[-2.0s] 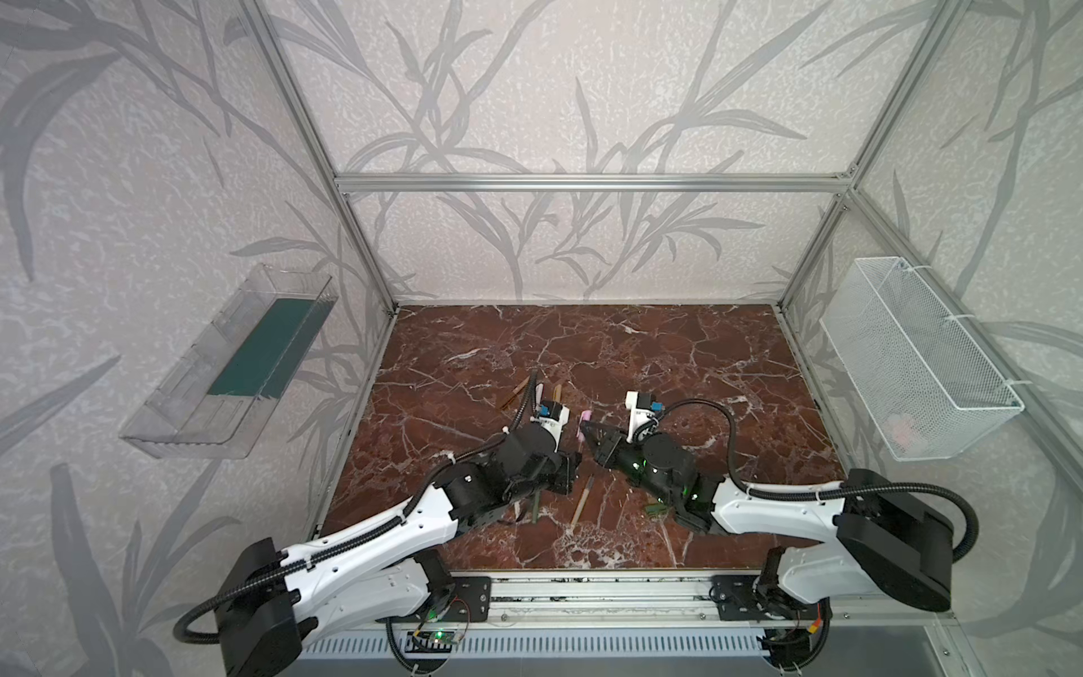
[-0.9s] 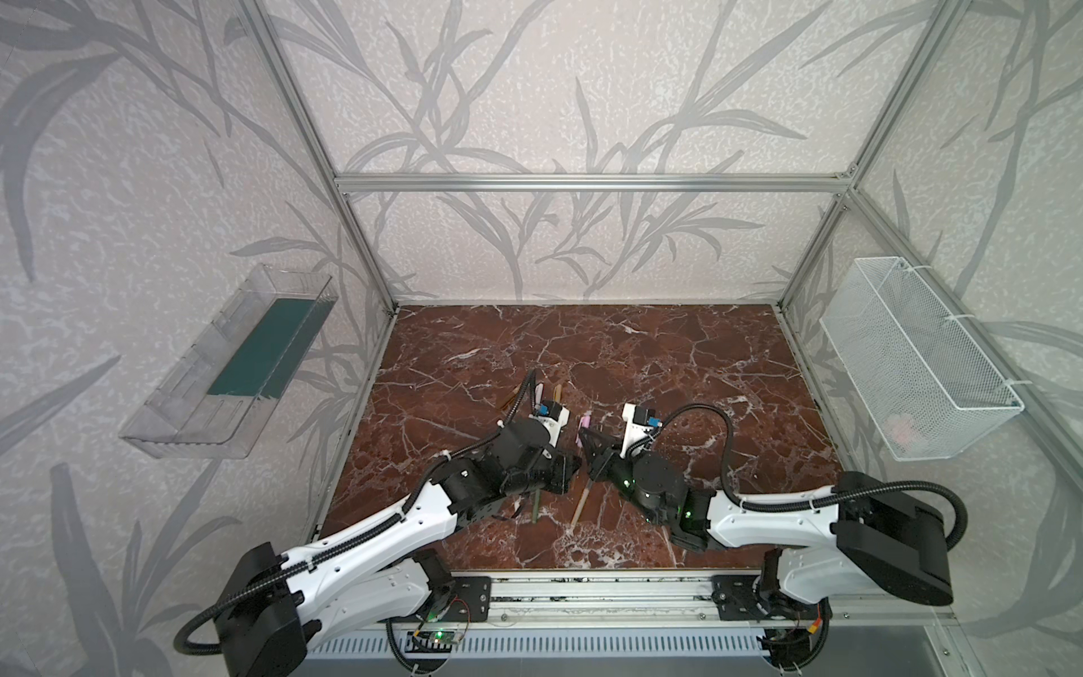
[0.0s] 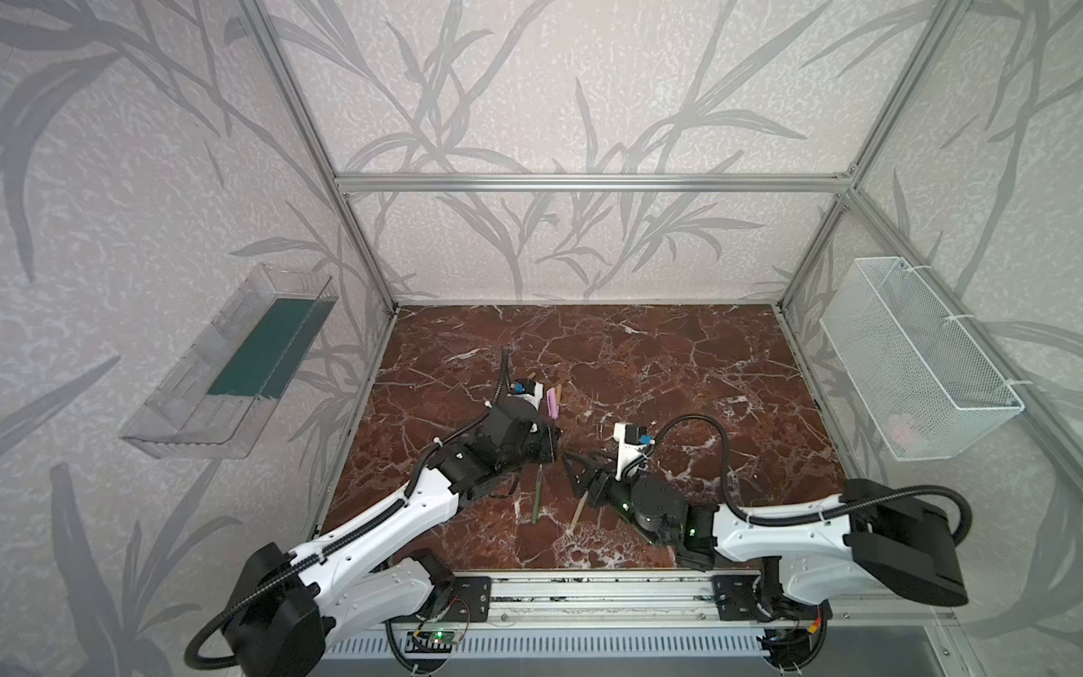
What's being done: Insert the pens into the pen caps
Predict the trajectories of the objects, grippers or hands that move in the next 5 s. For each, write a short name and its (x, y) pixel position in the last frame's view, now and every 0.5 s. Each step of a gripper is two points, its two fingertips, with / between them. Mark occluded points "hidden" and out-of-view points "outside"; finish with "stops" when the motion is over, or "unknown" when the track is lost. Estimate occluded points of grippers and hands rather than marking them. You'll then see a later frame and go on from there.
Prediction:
pink pen: (552, 425) hidden hidden hidden (575, 420) stops
pink pen cap: (552, 401) hidden hidden hidden (577, 403) stops
left gripper: (548, 433)/(558, 433) (577, 421)/(587, 421) (571, 426)/(587, 427) (560, 430)/(576, 431) (547, 435)/(562, 435) (538, 440)/(554, 440) (533, 443)/(548, 443) (526, 451)/(541, 451) (524, 469)/(539, 469) (526, 504)/(543, 504) (557, 510)/(573, 510)
right gripper: (563, 460)/(584, 452) (645, 445)/(658, 440) (660, 485)/(671, 474) (658, 494)/(668, 481) (651, 495)/(661, 482) (645, 495)/(655, 482) (628, 484)/(638, 474) (608, 468)/(618, 462) (605, 468)/(615, 463) (615, 481)/(623, 476) (630, 491)/(638, 486)

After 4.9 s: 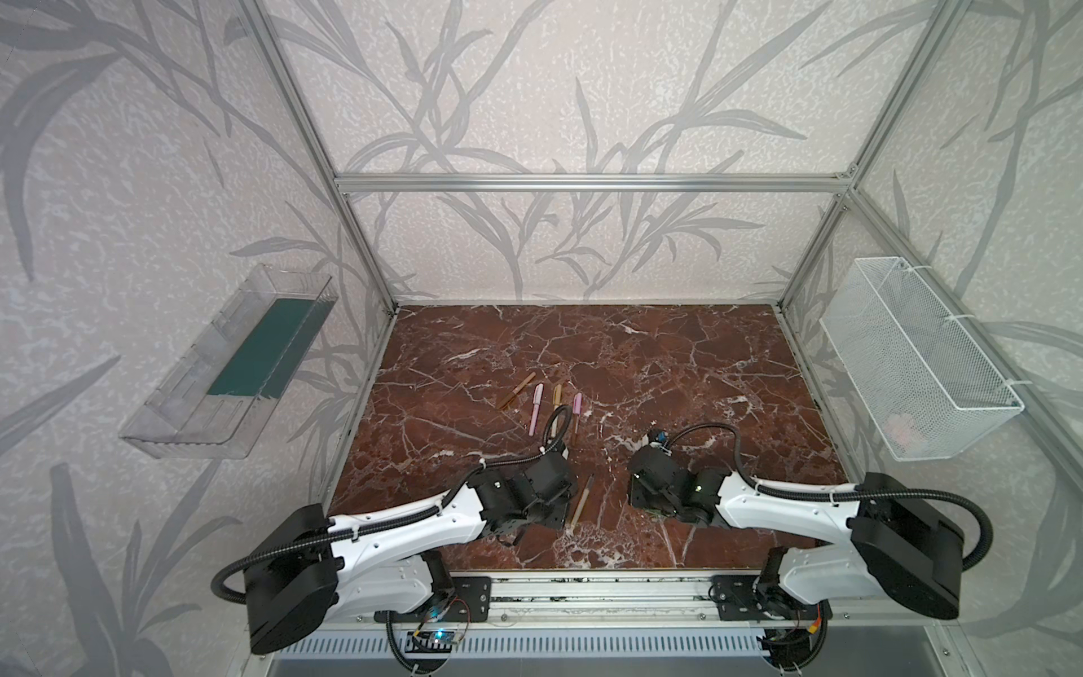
tan pen: (580, 503) hidden hidden hidden (594, 460) (594, 460) (594, 460) (594, 459) (593, 454) (591, 445) (578, 432)
tan pen cap: hidden hidden hidden (621, 443) (622, 420) (615, 407) (609, 408) (610, 408) (609, 411) (604, 416) (585, 408)
left gripper: (553, 509)/(569, 509) (574, 514)/(589, 514) (585, 516)/(597, 517) (589, 503)/(598, 505) (588, 485)/(596, 487) (585, 478)/(594, 480) (585, 477)/(594, 479) (585, 476)/(594, 478) (584, 473)/(592, 475) (580, 467)/(589, 469) (571, 455)/(580, 457)
right gripper: (630, 491)/(638, 486) (630, 490)/(637, 485) (634, 489)/(640, 483) (624, 464)/(631, 459) (617, 428)/(624, 424) (610, 416)/(616, 412) (604, 416)/(611, 413) (605, 416)/(612, 413) (604, 419)/(610, 416) (599, 427)/(606, 421) (586, 448)/(600, 443)

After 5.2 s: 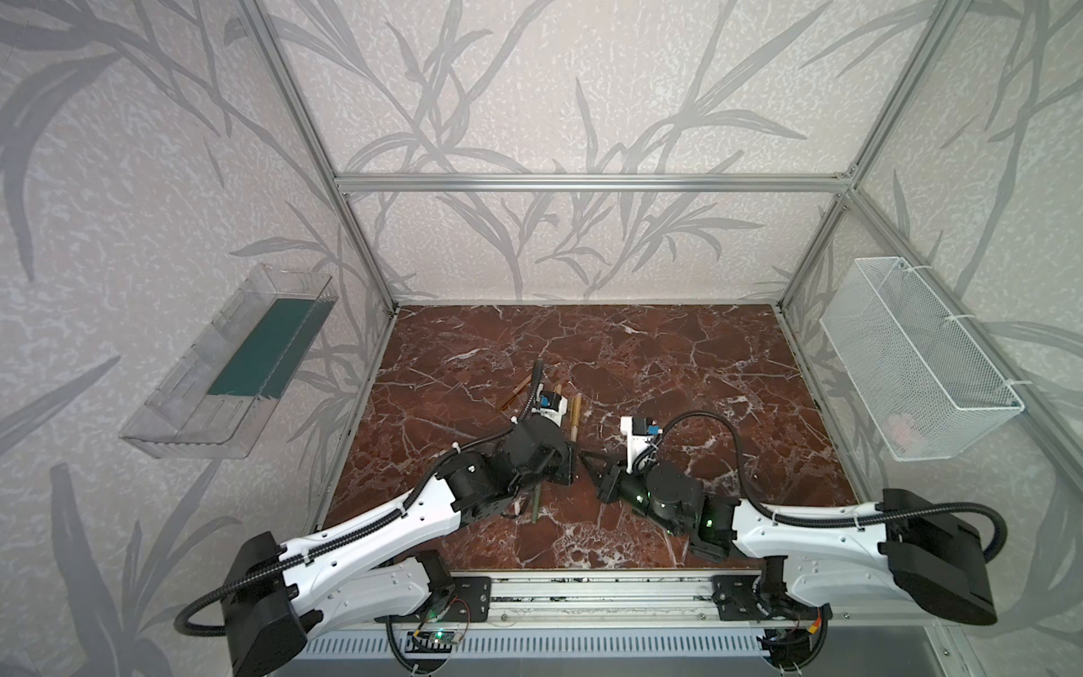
tan pen: (574, 427) (575, 423) (580, 430) (580, 430) (577, 440) (578, 439) (583, 427) hidden hidden (604, 435) (604, 435)
tan pen cap: (577, 405) (577, 401) (582, 408) (582, 408) (580, 419) (581, 419) (585, 407) hidden hidden (609, 415) (609, 415)
left gripper: (567, 450)/(577, 452) (567, 445)/(577, 447) (575, 449)/(585, 450) (575, 449)/(585, 450) (571, 457)/(581, 458) (572, 454)/(582, 455) (578, 439)/(586, 441) (598, 438)/(607, 440) (598, 442)/(613, 444) (581, 443)/(596, 445) (546, 450)/(562, 451)
right gripper: (580, 457)/(597, 452) (582, 457)/(601, 452) (579, 405)/(594, 398) (579, 407)/(590, 401) (576, 417)/(586, 412) (586, 423)/(599, 419) (607, 423)/(624, 420) (650, 452)/(663, 443) (657, 501)/(668, 489) (644, 522)/(655, 509) (635, 503)/(645, 491)

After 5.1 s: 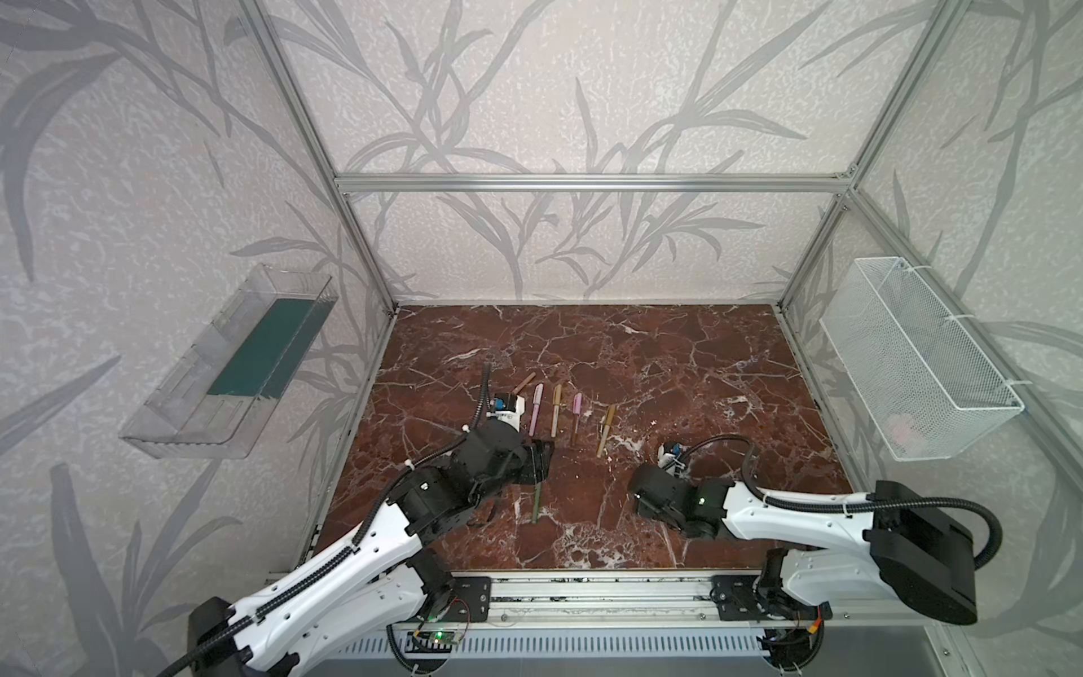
green pen: (536, 494) (536, 494) (536, 494) (536, 494) (536, 494) (536, 494) (546, 496) (582, 503) hidden hidden hidden
left gripper: (538, 452)/(555, 452) (538, 455)/(555, 455) (538, 455)/(555, 455) (538, 455)/(555, 455) (536, 462)/(553, 462) (526, 493)/(541, 493) (529, 505)/(543, 505) (552, 505)/(565, 506) (596, 522)/(609, 523) (610, 532)/(623, 532) (611, 531)/(622, 532)
right gripper: (633, 498)/(643, 486) (643, 489)/(653, 479) (628, 473)/(637, 468) (608, 471)/(616, 466) (605, 474)/(613, 469) (619, 484)/(626, 479) (613, 474)/(620, 469) (625, 477)/(631, 472) (671, 488)/(678, 483) (690, 484)/(697, 479) (689, 482)/(696, 477)

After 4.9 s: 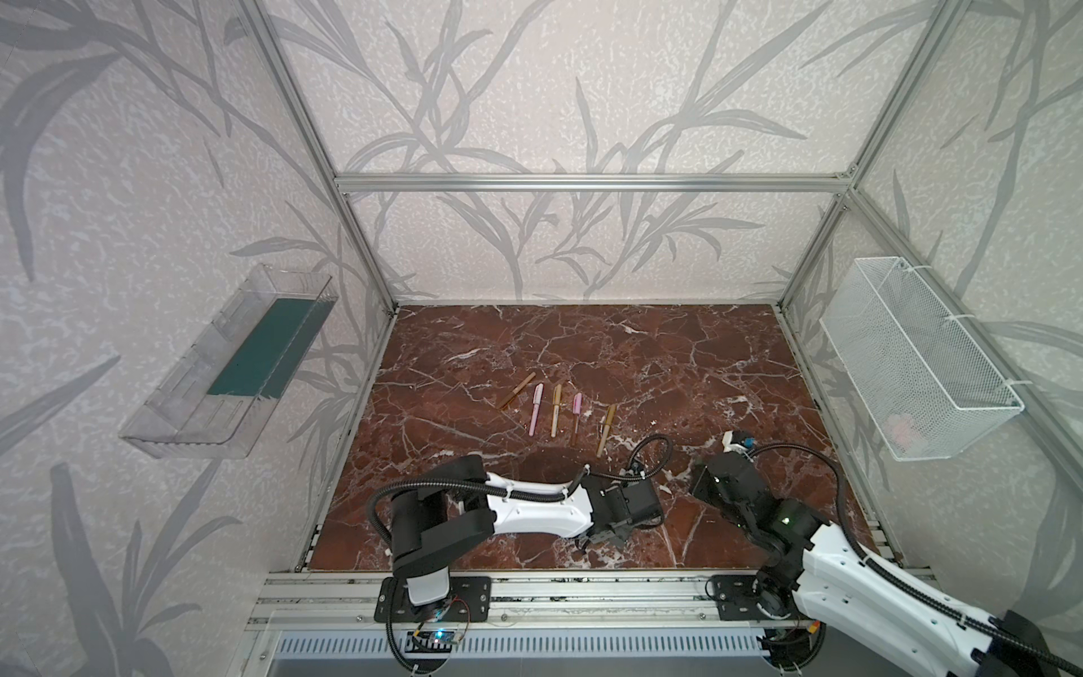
green pen: hidden hidden hidden (612, 467) (607, 461) (605, 455) (600, 444) (596, 440) (588, 437) (569, 428) (558, 419)
green pen cap: hidden (685, 465) (656, 432) (629, 413) (620, 412) (617, 415) (612, 415) (601, 418) (612, 372) (621, 354) hidden
left gripper: (611, 533)/(623, 533) (609, 525)/(618, 526) (601, 493)/(609, 495) (603, 481)/(612, 484) (599, 475)/(607, 478) (596, 469)/(605, 472) (592, 461)/(602, 463) (589, 457)/(599, 459) (582, 454)/(592, 455) (565, 444)/(575, 445) (555, 436)/(565, 436)
right gripper: (690, 484)/(697, 479) (682, 474)/(689, 469) (651, 441)/(658, 436) (624, 423)/(631, 418) (617, 422)/(624, 417) (613, 425)/(620, 420) (608, 427)/(615, 422) (600, 439)/(613, 434) (615, 427)/(631, 421) (619, 378)/(632, 373) (599, 347)/(614, 347)

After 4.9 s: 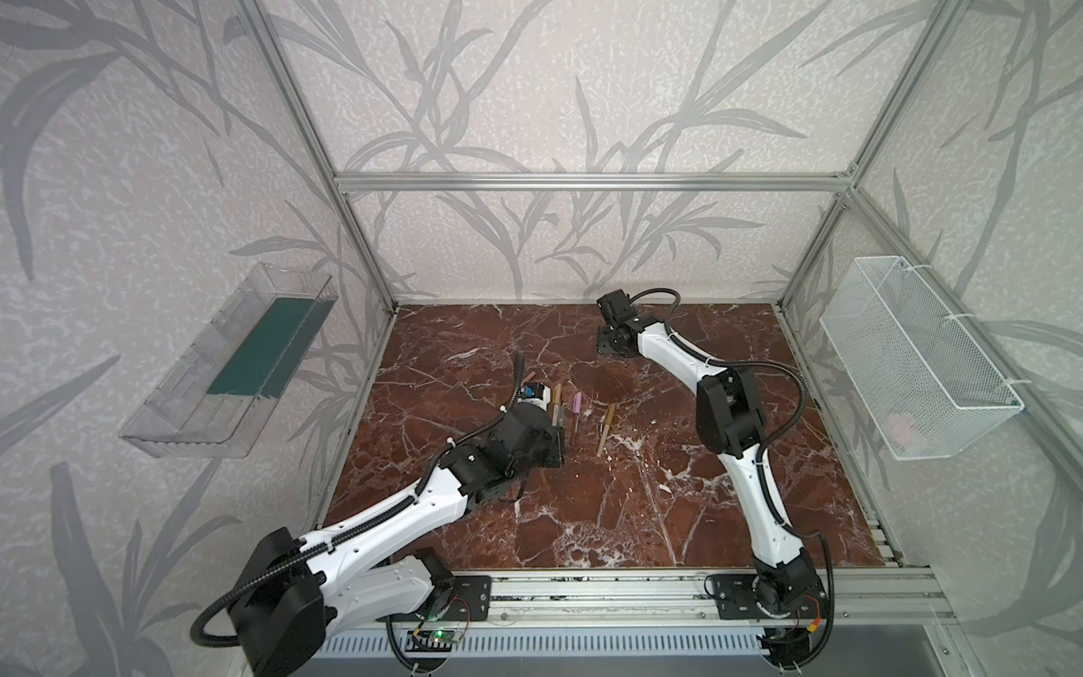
green pen: (558, 420) (558, 418) (560, 418) (561, 419) (561, 419) (562, 420) (565, 421) (578, 425) (592, 428) stops
green pen cap: hidden hidden hidden hidden hidden hidden hidden (627, 365) (618, 380) (594, 388) (597, 384)
left gripper: (555, 437)/(565, 437) (555, 435)/(565, 435) (555, 435)/(565, 435) (556, 436)/(566, 436) (556, 436)/(566, 436) (557, 437)/(567, 437) (559, 437)/(569, 437) (572, 439)/(582, 441) (585, 442)/(594, 445) stops
right gripper: (599, 347)/(614, 347) (599, 349)/(614, 349) (613, 362)/(626, 362) (617, 359)/(629, 359) (621, 355)/(632, 356) (623, 351)/(633, 353) (620, 352)/(629, 354) (623, 370)/(631, 366) (615, 389)/(621, 384) (592, 396)/(599, 391) (594, 394)/(601, 389)

